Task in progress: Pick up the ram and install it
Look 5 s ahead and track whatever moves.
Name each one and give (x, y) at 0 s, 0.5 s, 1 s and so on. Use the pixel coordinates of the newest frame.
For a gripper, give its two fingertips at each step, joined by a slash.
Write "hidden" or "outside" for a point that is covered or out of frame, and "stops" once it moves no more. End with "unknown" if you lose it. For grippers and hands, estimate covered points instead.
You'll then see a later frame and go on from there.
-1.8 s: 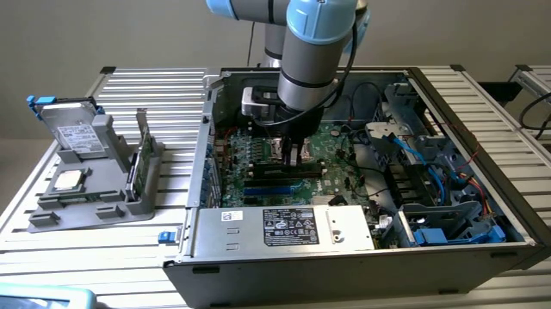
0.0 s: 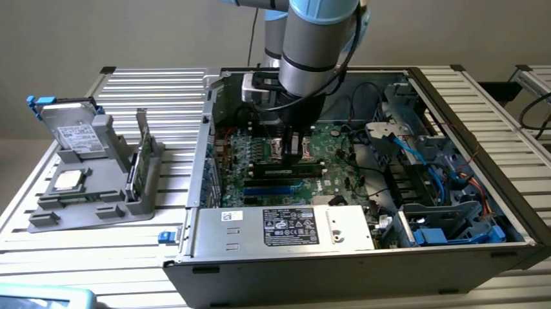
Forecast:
gripper: (286, 155)/(286, 164) (286, 148)/(286, 158) (286, 141)/(286, 150) (286, 136)/(287, 145) (286, 135)/(287, 145) (286, 135)/(287, 145) (286, 135)/(287, 145) (286, 137)/(287, 143) (285, 141)/(286, 141) stops

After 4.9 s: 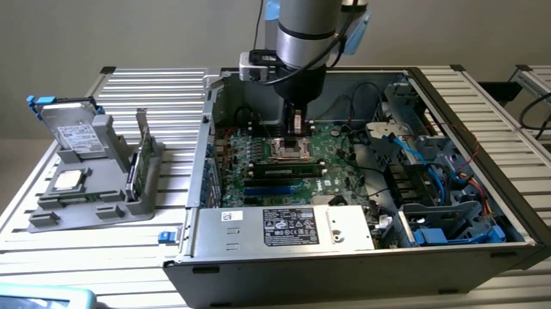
gripper: (289, 143)/(289, 143) (291, 147)/(291, 147) (297, 150)/(297, 151) (303, 154)/(303, 154) (309, 159)/(310, 160) (309, 163)/(309, 164) stops

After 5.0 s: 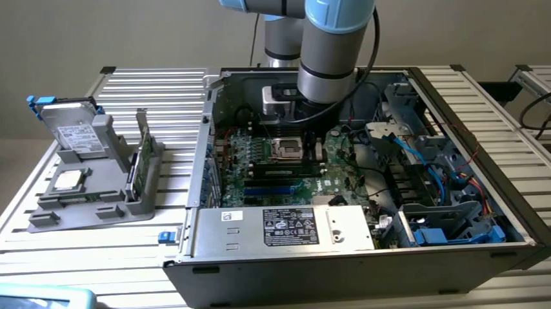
gripper: (306, 163)/(306, 163) (302, 161)/(302, 161) (294, 161)/(294, 161) (284, 162)/(284, 162) (276, 162)/(276, 163) (273, 165)/(273, 166) (271, 166)/(271, 167) (271, 167)/(271, 167) (272, 160)/(272, 160) (277, 151)/(277, 152) (287, 143)/(287, 143)

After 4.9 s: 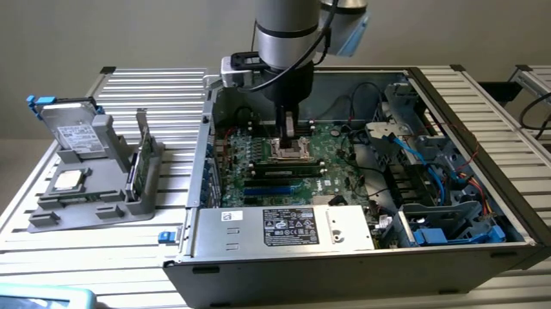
gripper: (285, 145)/(285, 145) (295, 137)/(295, 138) (298, 137)/(298, 137) stops

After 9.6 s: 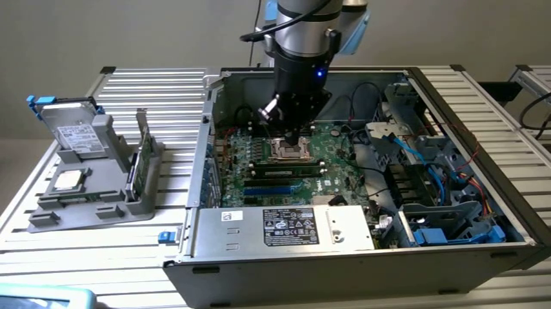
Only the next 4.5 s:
gripper: (291, 141)/(291, 141) (291, 141)/(291, 141) (291, 140)/(290, 141) (290, 140)/(290, 140) (290, 140)/(290, 140) (290, 139)/(289, 139) (289, 138)/(289, 138) (289, 135)/(289, 135) (289, 132)/(289, 132) (290, 128)/(289, 128)

